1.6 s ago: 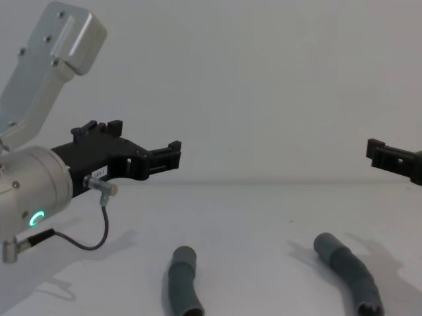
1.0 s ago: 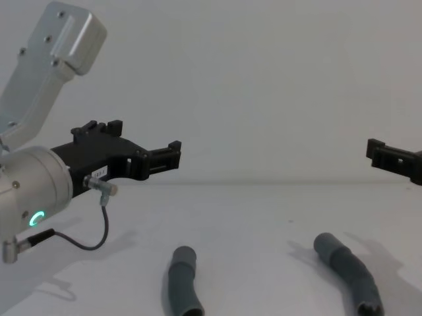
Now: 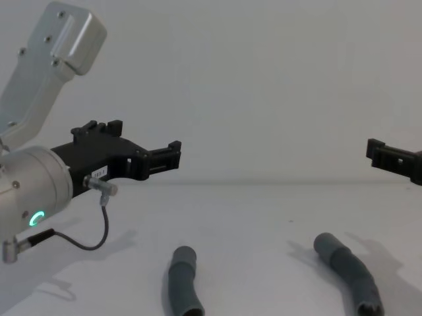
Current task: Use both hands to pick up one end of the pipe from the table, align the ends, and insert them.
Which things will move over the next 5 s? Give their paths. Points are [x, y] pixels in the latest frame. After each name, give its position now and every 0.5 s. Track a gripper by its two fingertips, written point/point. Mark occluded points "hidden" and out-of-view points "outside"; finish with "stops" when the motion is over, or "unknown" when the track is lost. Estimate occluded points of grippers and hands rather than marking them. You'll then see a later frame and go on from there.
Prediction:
robot's left gripper: [121, 125]/[176, 147] [121, 125]/[176, 147] [127, 99]/[181, 121] [147, 107]/[201, 124] [154, 151]/[214, 163] [143, 180]/[212, 190] [136, 206]/[206, 217] [137, 222]/[205, 233] [147, 227]/[212, 239] [148, 241]/[212, 254] [145, 255]/[210, 268]

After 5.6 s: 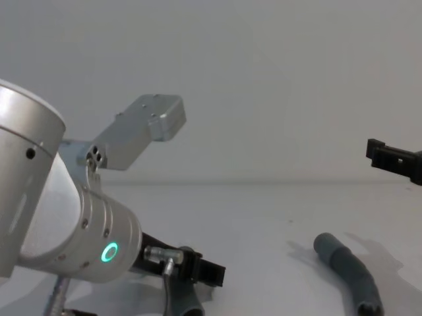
gray hose with white connector: [184, 280] [184, 280] [184, 280] [184, 280] [184, 280] [183, 281] [181, 281] [178, 281] [176, 281] [178, 273] [188, 250]
robot's left gripper: [148, 262]/[211, 276] [151, 264]/[214, 280] [157, 265]/[210, 279] [160, 266]/[208, 278] [163, 267]/[204, 278] [166, 268]/[201, 277] [168, 269]/[197, 276] [171, 270]/[194, 276] [172, 270]/[193, 275] [173, 264]/[194, 270] [189, 236]/[207, 244]

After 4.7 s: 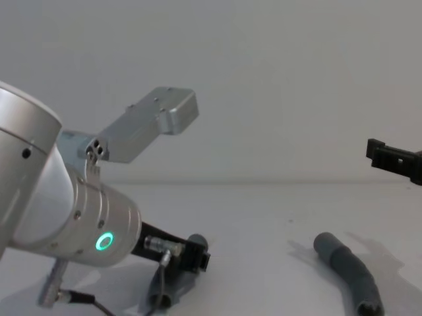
gray hose with white connector: [179, 268] [193, 238] [207, 209] [215, 181] [215, 163] [211, 152] [210, 150] stops
robot's left gripper: [178, 254]/[198, 261] [197, 224]/[214, 234] [217, 199]/[231, 211] [230, 174]/[240, 189] [233, 150]/[237, 168] [231, 144]/[232, 164] stops
robot's right gripper: [370, 145]/outside [364, 149]/outside [339, 174]/[392, 154] [322, 213]/[372, 188] [310, 225]/[360, 197] [308, 239]/[360, 211] [312, 257]/[365, 232] [311, 270]/[363, 249] [314, 273]/[359, 256] [326, 269]/[348, 261] [332, 267]/[345, 262]

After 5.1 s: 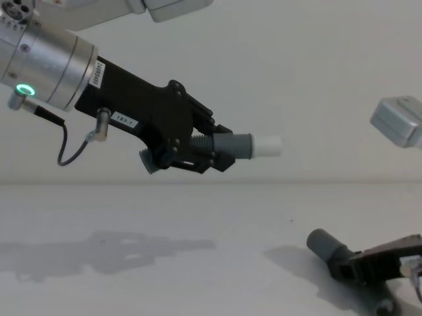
gray hose with gray socket: [354, 270] [369, 240] [377, 201] [374, 177] [367, 156] [361, 136] [354, 134] [349, 133] [349, 131] [350, 133] [346, 135]
robot's right gripper: [332, 266]/[346, 260] [342, 239]/[352, 230] [355, 203]/[361, 189] [353, 173]/[354, 155] [337, 154]/[333, 135] [333, 150]/[327, 132] [325, 148]/[319, 130] [318, 147]/[313, 129] [317, 144]/[312, 126] [320, 146]/[315, 128] [313, 149]/[308, 131]

